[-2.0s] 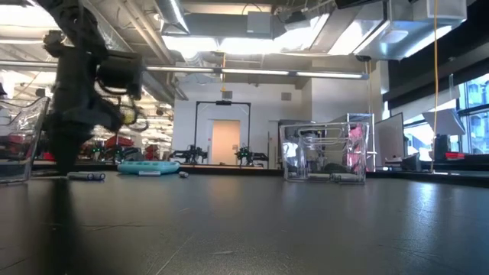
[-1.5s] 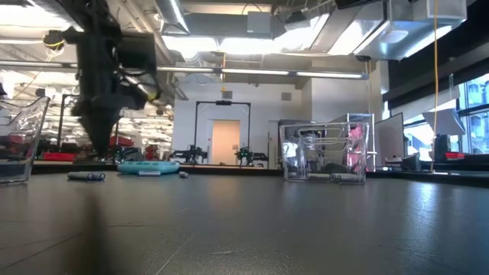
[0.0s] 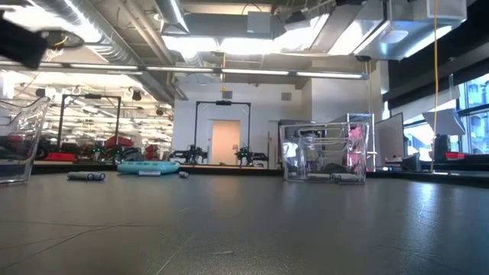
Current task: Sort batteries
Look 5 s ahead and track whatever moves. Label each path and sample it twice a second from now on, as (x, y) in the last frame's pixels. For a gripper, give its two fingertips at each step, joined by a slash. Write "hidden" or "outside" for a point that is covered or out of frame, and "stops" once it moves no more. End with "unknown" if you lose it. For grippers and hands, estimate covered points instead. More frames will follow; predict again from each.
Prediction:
grey battery: (183, 174) (183, 174) (183, 174) (183, 174) (183, 174) (183, 174) (186, 175) (190, 176) (202, 162) (252, 89) (299, 83)
left gripper: outside outside outside outside outside (61, 48)/(52, 41) (60, 49)/(51, 42) (58, 50)/(49, 42) (55, 49)/(46, 42) (47, 44)/(38, 38) (43, 40)/(34, 35)
right gripper: outside outside outside outside outside (172, 145)/(191, 145) (177, 156)/(192, 155) (184, 169)/(194, 167) (199, 165)/(205, 162) (249, 90)/(254, 90) (297, 84)/(302, 85)

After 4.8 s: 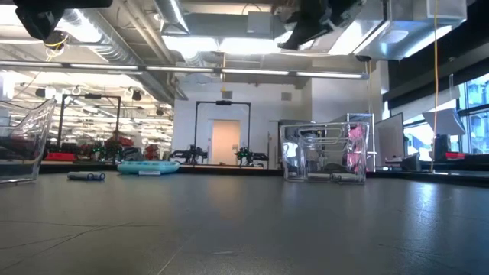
grey battery: (281, 46) (326, 140) (316, 165) (321, 175) stops
left gripper: (43, 40)/(34, 35) (43, 40)/(34, 35) (44, 40)/(35, 35) (44, 40)/(35, 35) (47, 47)/(38, 42) (71, 76)/(65, 71) (109, 117)/(108, 114) (147, 157)/(151, 156) (148, 165)/(150, 163) (150, 172)/(149, 170) (152, 176)/(151, 174)
right gripper: (278, 45)/(284, 47) (325, 141)/(329, 141) (314, 166)/(319, 165) (315, 165)/(322, 166) (309, 110)/(315, 113) (301, 67)/(307, 74) (294, 49)/(298, 61) (287, 32)/(290, 49) stops

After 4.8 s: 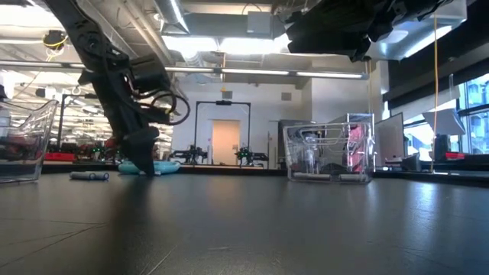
grey battery: (150, 173) (163, 144) (188, 90) (213, 35) (220, 14) (220, 8) (239, 18) (305, 88) (317, 153) (320, 163) (323, 173)
left gripper: (151, 176)/(149, 173) (165, 146)/(163, 146) (188, 90)/(186, 93) (212, 34)/(209, 40) (220, 10)/(216, 18) (222, 2)/(217, 11) (228, 23)/(222, 36) (221, 39)/(228, 60) (215, 49)/(222, 68) (196, 69)/(199, 80) (178, 89)/(176, 92)
right gripper: (287, 32)/(290, 49) (282, 29)/(284, 46) (273, 24)/(273, 41) (263, 18)/(262, 35) (247, 8)/(251, 18) (229, 0)/(235, 4) (239, 14)/(243, 20) (303, 87)/(307, 88) (315, 148)/(319, 148) (310, 120)/(315, 122) (305, 92)/(311, 96)

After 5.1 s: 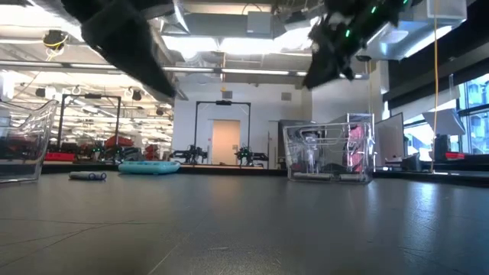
grey battery with blue end: (82, 176) (82, 176) (82, 176) (67, 176) (48, 177) (48, 177) (45, 177) stops
grey battery: (88, 176) (88, 176) (88, 176) (87, 175) (99, 175) (129, 175) (147, 175) stops
grey battery: (96, 176) (96, 176) (96, 176) (99, 176) (117, 176) (159, 176) (197, 176) stops
left gripper: (173, 95)/(170, 95) (138, 129)/(139, 128) (102, 163)/(109, 161) (95, 178)/(100, 175) (108, 180)/(111, 177) (150, 169)/(153, 166) (189, 158)/(191, 155) (198, 166)/(199, 163) (208, 174)/(207, 172) (210, 173)/(210, 170) (201, 168)/(203, 166)
right gripper: (303, 85)/(309, 89) outside outside outside outside outside (318, 5)/(316, 17) stops

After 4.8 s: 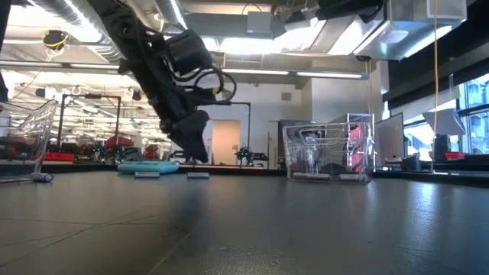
left gripper: (205, 163)/(206, 160) (196, 176)/(197, 173) (199, 169)/(201, 167) (234, 85)/(232, 88) (223, 61)/(221, 67) (213, 60)/(211, 66) (212, 61)/(210, 68) (209, 63)/(207, 70) (207, 69)/(205, 74) (200, 73)/(198, 78) (201, 73)/(198, 78)
right gripper: (318, 5)/(316, 17) (318, 5)/(316, 17) (310, 41)/(313, 46) (265, 22)/(267, 34) outside outside outside outside outside outside outside

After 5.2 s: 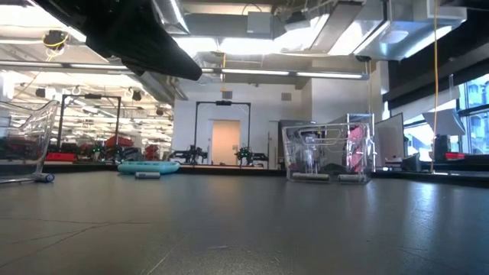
grey battery: hidden (442, 192) (409, 192) (409, 192) (399, 185) (353, 145) (305, 101) (319, 153) (329, 172) (333, 176) (333, 176)
left gripper: (201, 73)/(199, 78) (201, 73)/(199, 78) (199, 73)/(197, 79) (193, 76)/(191, 82) (193, 76)/(191, 82) (193, 76)/(191, 81) (194, 75)/(192, 80) (195, 74)/(192, 79) (195, 74)/(192, 79) (195, 74)/(192, 79) (190, 94)/(186, 99)
right gripper: outside (442, 196)/(445, 192) (393, 188)/(398, 186) (393, 184)/(399, 180) (377, 186)/(383, 182) (338, 148)/(342, 147) (297, 105)/(301, 105) (314, 155)/(318, 155) (321, 173)/(327, 172) (313, 162)/(319, 163) (308, 91)/(313, 94)

